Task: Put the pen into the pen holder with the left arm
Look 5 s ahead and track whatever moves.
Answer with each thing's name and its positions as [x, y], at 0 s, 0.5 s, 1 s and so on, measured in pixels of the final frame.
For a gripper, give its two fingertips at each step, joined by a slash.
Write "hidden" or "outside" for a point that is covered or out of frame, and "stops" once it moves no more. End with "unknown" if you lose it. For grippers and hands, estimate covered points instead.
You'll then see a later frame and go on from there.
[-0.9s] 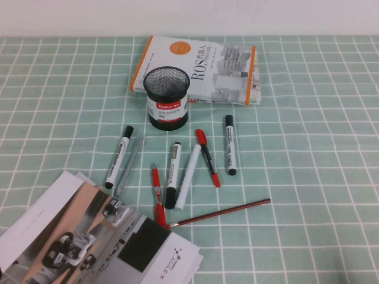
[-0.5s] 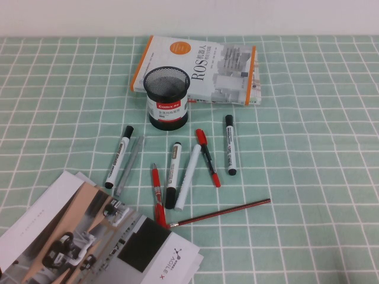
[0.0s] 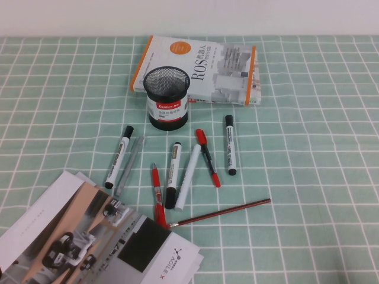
white marker with black cap: [119, 157] [119, 157] [119, 157] [119, 157] [119, 157] [119, 157] [119, 157] [119, 159] [114, 122] [110, 47] [139, 29]
robot's left gripper: outside outside outside [5, 193]/[5, 193] [86, 135]/[86, 135] [115, 140]/[117, 141] [117, 150]/[126, 152] [117, 161]/[123, 162] [111, 134]/[117, 136] [104, 39]/[111, 40] [138, 41]/[144, 43]

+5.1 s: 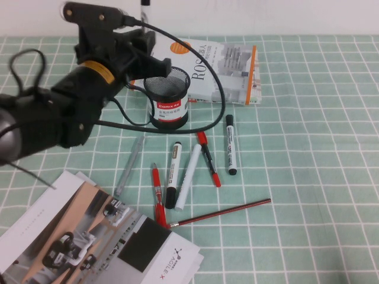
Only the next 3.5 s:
white marker with black cap: [146, 29] [153, 44] [155, 54] [166, 81] [162, 85] stops
robot's left gripper: [145, 36]/[151, 37] [152, 51]/[158, 51] [155, 60]/[161, 61] [143, 66]/[153, 68] [95, 68]/[96, 68] [27, 154]/[27, 154] outside outside

